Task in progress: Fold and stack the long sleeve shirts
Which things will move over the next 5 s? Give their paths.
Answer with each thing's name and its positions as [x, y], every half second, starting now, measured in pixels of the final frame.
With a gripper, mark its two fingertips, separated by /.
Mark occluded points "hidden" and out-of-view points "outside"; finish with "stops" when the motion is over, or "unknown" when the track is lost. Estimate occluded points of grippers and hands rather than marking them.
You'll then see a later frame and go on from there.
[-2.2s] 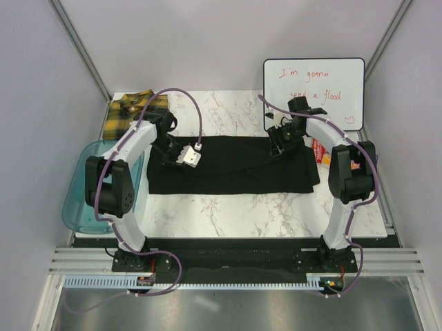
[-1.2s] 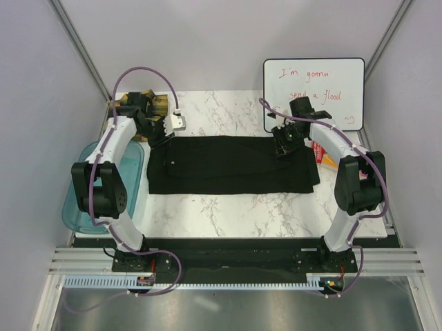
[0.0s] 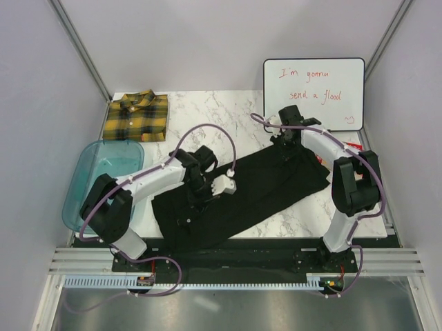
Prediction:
black button-up shirt: [238, 194] [234, 197] [202, 189] [190, 192] [189, 192] [194, 184] [198, 179] [198, 179] [198, 179] [198, 179] [217, 170]
robot's left gripper: [202, 211]/[203, 212] [176, 163]/[177, 165] [162, 158]/[164, 160] [160, 155]/[164, 158] [144, 132]/[161, 142] [148, 142]/[162, 150] [176, 160]/[185, 164] [182, 159]/[182, 159] [173, 160]/[176, 160] [192, 179]/[194, 183] [215, 182]/[215, 183]
robot's right gripper: [284, 159]/[286, 157] [264, 174]/[265, 172] [221, 167]/[223, 164] [218, 146]/[223, 140] [228, 150]/[230, 148] [233, 136]/[234, 135] [237, 120]/[239, 119] [229, 125]/[230, 124] [230, 120]/[232, 119] [227, 110]/[230, 107] [252, 84]/[256, 82]

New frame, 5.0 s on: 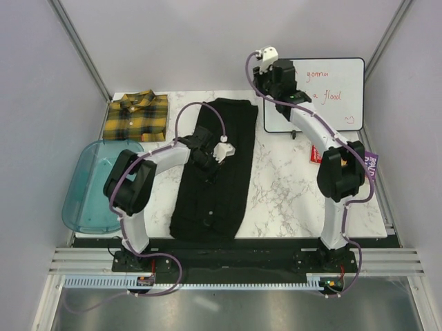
black button-up shirt: [217, 170] [227, 162] stops
robot's left gripper: [215, 182]/[215, 183] [214, 171]/[218, 174] [215, 205]/[216, 219] [247, 222]/[243, 238] [261, 211]/[259, 223] [232, 181]/[236, 204] [210, 201]/[207, 227] [200, 217]/[193, 238] [196, 204]/[192, 226] [197, 197]/[190, 219] [198, 206]/[190, 227]
robot's right gripper: [252, 84]/[256, 82] [247, 131]/[251, 128] [253, 187]/[256, 185] [247, 188]/[249, 187] [247, 195]/[249, 194] [254, 182]/[263, 165] [264, 199]/[261, 175] [266, 227]/[256, 211] [259, 222]/[250, 207] [264, 223]/[251, 207] [259, 221]/[246, 207]

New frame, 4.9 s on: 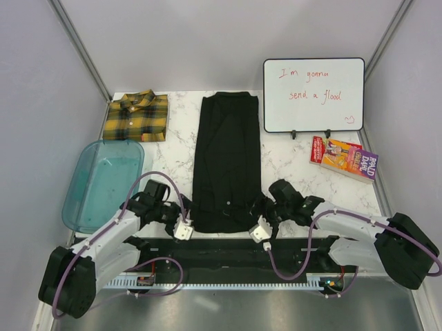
black button-up shirt: [227, 162] [227, 162] [228, 164] [230, 174] [232, 158] [233, 150] [234, 146] stops
robot's left gripper: [197, 207]/[189, 227] [207, 205]/[200, 222] [205, 217]/[205, 217] [203, 230]/[203, 230] [209, 189]/[209, 189] [212, 155]/[212, 155] [211, 148]/[211, 148] [199, 134]/[204, 142] [193, 155]/[201, 160] [211, 168]/[217, 173] [222, 128]/[230, 134]
robot's right gripper: [259, 221]/[247, 206] [250, 220]/[242, 211] [250, 218]/[250, 218] [255, 229]/[255, 229] [253, 187]/[253, 187] [254, 159]/[254, 159] [254, 148]/[254, 148] [254, 145]/[262, 129] [258, 153]/[271, 147] [254, 156]/[255, 155] [252, 157]/[253, 156]

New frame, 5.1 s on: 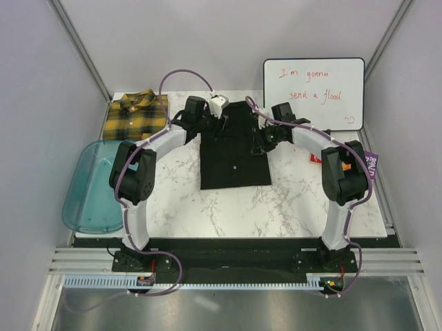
black button-up shirt: [235, 146] [233, 148] [225, 171] [225, 171] [225, 173] [225, 185] [225, 197] [224, 198] [225, 190] [226, 185] [226, 179]
robot's left gripper: [220, 130]/[228, 135] [213, 163]/[220, 165] [198, 177]/[206, 182] [196, 205]/[197, 221] [217, 204]/[216, 217] [222, 211]/[222, 211] [220, 240]/[220, 240] [225, 218]/[225, 218] [228, 177]/[228, 177] [228, 165]/[228, 165] [227, 152]/[226, 158]
robot's right gripper: [252, 153]/[253, 152] [246, 159]/[247, 158] [243, 181]/[246, 179] [223, 173]/[226, 172] [223, 177]/[224, 176] [221, 182]/[222, 180] [221, 157]/[223, 153] [225, 162]/[226, 160] [225, 165]/[225, 163] [225, 166]/[226, 165] [227, 152]/[231, 147]

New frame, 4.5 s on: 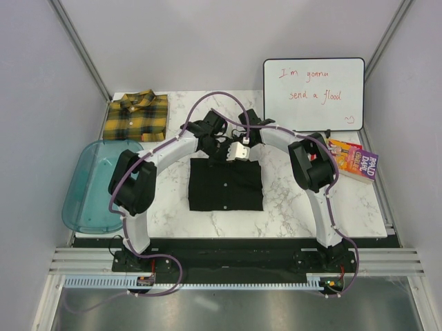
robot's left gripper: [228, 165]/[228, 165] [227, 152]/[226, 158] [199, 128]/[202, 138] [199, 148]/[203, 154] [202, 151]/[203, 152] [201, 154]/[204, 158] [199, 157]/[204, 162] [196, 149]/[204, 154] [201, 156]/[206, 156] [200, 150]/[204, 150] [201, 154]/[203, 154]
robot's right gripper: [225, 166]/[226, 165] [227, 152]/[231, 147] [246, 135]/[254, 128] [247, 160]/[253, 154] [249, 157]/[249, 157] stops

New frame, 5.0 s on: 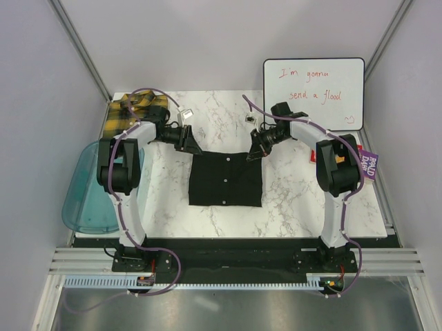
black button-up shirt: [225, 179] [224, 172] [225, 169] [222, 179] [220, 187] [220, 185] stops
robot's left gripper: [201, 153]/[203, 153] [200, 147]/[200, 147] [198, 151]/[198, 151] [197, 171]/[197, 171] [196, 163]/[196, 163] [185, 141]/[193, 142] [226, 141]/[230, 149] [228, 151]/[229, 161] [246, 153]/[245, 165] [251, 158]/[249, 168] [251, 166]/[251, 166]
robot's right gripper: [247, 160]/[247, 160] [246, 151]/[246, 151] [242, 150]/[242, 150] [246, 174]/[246, 174] [243, 168]/[243, 168] [242, 151]/[252, 147] [264, 151]/[266, 151] [259, 155]/[261, 155] [257, 158]/[258, 158] [254, 160]/[256, 161] [252, 162]/[254, 163]

